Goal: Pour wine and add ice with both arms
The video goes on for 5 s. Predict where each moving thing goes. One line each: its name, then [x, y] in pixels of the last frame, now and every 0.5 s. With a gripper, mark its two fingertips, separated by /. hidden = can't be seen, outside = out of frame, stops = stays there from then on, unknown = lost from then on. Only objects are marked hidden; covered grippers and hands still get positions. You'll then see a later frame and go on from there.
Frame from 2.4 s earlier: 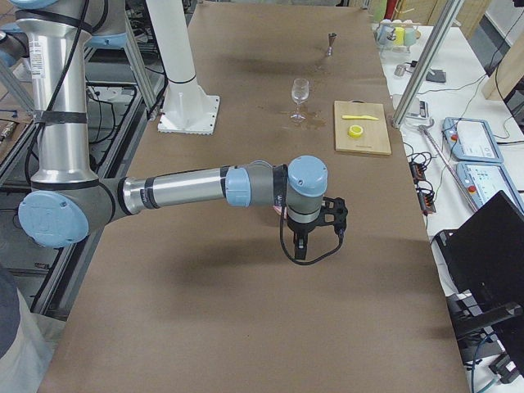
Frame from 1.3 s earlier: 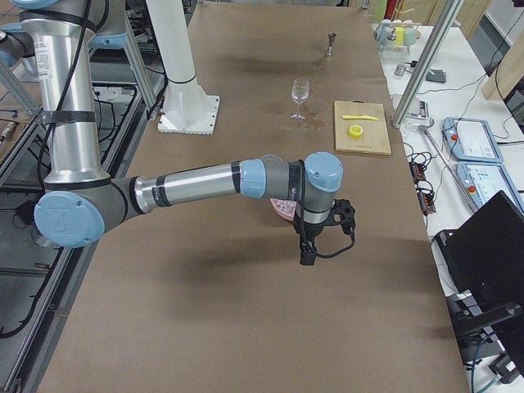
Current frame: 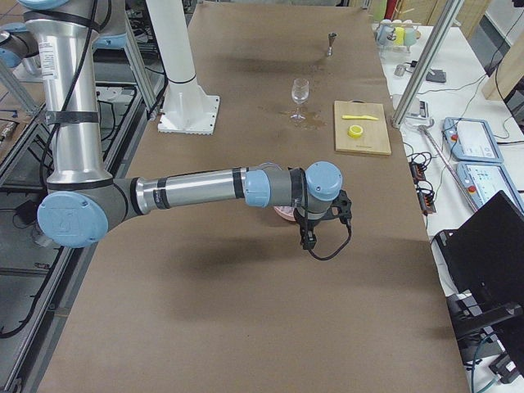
robot's left gripper: outside outside outside/[299, 2] [311, 5]/[308, 11] [315, 12]/[311, 18] [320, 15]/[317, 21] [321, 25]/[318, 31] [326, 32]/[323, 41] [328, 34]/[326, 43] [330, 36]/[330, 45] [331, 41]/[331, 49]

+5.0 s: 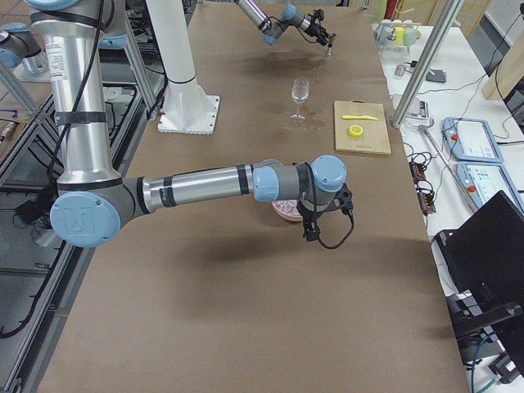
steel jigger: [331, 44] [331, 44] [332, 44] [332, 43] [332, 36] [327, 39] [314, 51] [312, 56] [310, 61] [307, 65] [308, 66]
robot's left gripper: [330, 41]/[331, 49] [332, 43]/[333, 51] [333, 45]/[334, 52] [335, 46]/[335, 48] [337, 39]/[336, 42] [332, 42]/[331, 45] [318, 56]/[316, 60] [309, 67]/[306, 71] [312, 67]/[309, 72] [315, 69]/[312, 74] [315, 70]/[312, 75]

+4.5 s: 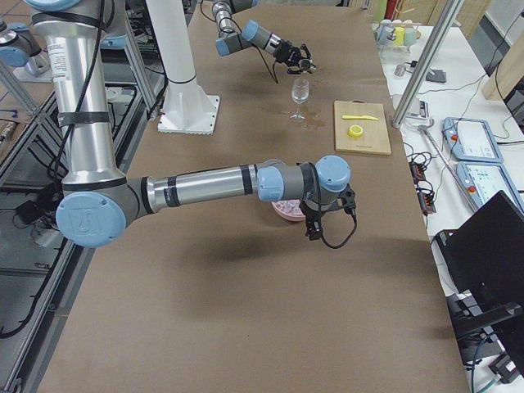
steel jigger: [307, 66] [308, 66] [308, 66] [309, 65] [309, 63] [309, 61] [316, 56] [326, 51] [335, 45] [331, 42] [325, 39]
robot's left gripper: [315, 69]/[312, 74] [315, 70]/[312, 75] [315, 70]/[311, 75] [315, 69]/[312, 73] [315, 67]/[311, 70] [315, 66]/[312, 70] [321, 56]/[318, 61] [327, 50]/[326, 54] [341, 48]/[340, 51] [334, 46]/[334, 48] [326, 42]/[326, 45]
robot's right gripper: [302, 208]/[309, 234] [302, 207]/[309, 233] [303, 207]/[309, 233] [302, 207]/[309, 233] [302, 207]/[309, 233] [303, 206]/[310, 232] [305, 204]/[313, 229] [307, 202]/[315, 227] [308, 198]/[314, 224] stops

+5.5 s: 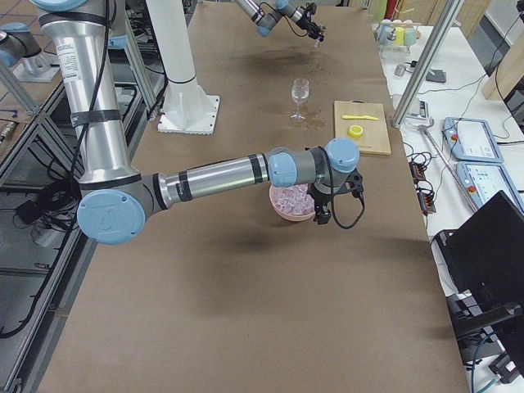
clear ice cube: [303, 203] [303, 203] [303, 203] [303, 203] [303, 203] [303, 203] [303, 203] [303, 201] [302, 198] [301, 195] [300, 165]
robot's left gripper: [323, 41]/[322, 43] [321, 37]/[320, 44] [315, 33]/[314, 41] [301, 31]/[299, 37] [297, 18]/[297, 21] stops
robot's right gripper: [310, 195]/[316, 220] [310, 194]/[317, 219] [312, 191]/[319, 216] [318, 182]/[324, 206] [319, 176]/[325, 197] [305, 187]/[311, 207] [298, 186]/[304, 205] [294, 188]/[300, 205] [294, 191]/[299, 203] [296, 192]/[298, 199] [299, 171]/[302, 177]

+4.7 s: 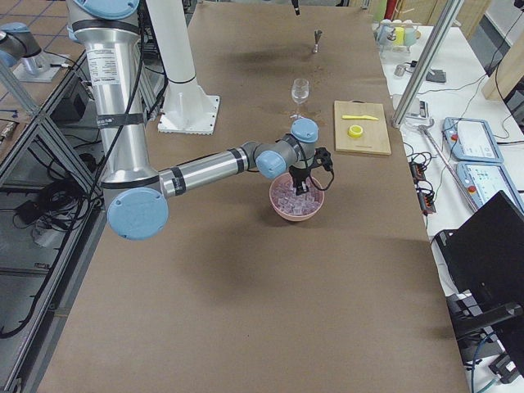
clear ice cube: [301, 194] [299, 150] [297, 113] [298, 89] [298, 82] [299, 84] hidden hidden hidden hidden [300, 96]
robot's left gripper: [298, 15]/[298, 18] [297, 15]/[297, 17] [297, 16]/[297, 18] [297, 17]/[298, 19] [298, 17]/[298, 19] [298, 17]/[298, 19] [298, 17]/[298, 19] [298, 15]/[296, 21] [299, 16]/[297, 22] [298, 11]/[297, 16] [298, 4]/[298, 8]
robot's right gripper: [296, 189]/[299, 195] [301, 154]/[303, 160] [295, 102]/[296, 107] [298, 78]/[298, 83] [299, 77]/[299, 82] [300, 74]/[299, 85] [301, 78]/[299, 93] [303, 114]/[303, 132] [302, 164]/[307, 184] [302, 206]/[312, 228] [299, 231]/[310, 255]

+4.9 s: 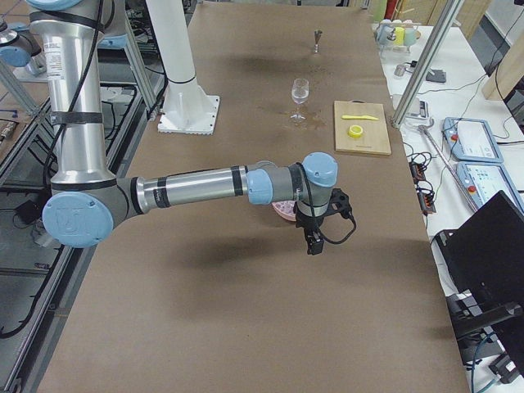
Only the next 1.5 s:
robot's right gripper: [300, 229]/[310, 254] [296, 238]/[307, 264] stops

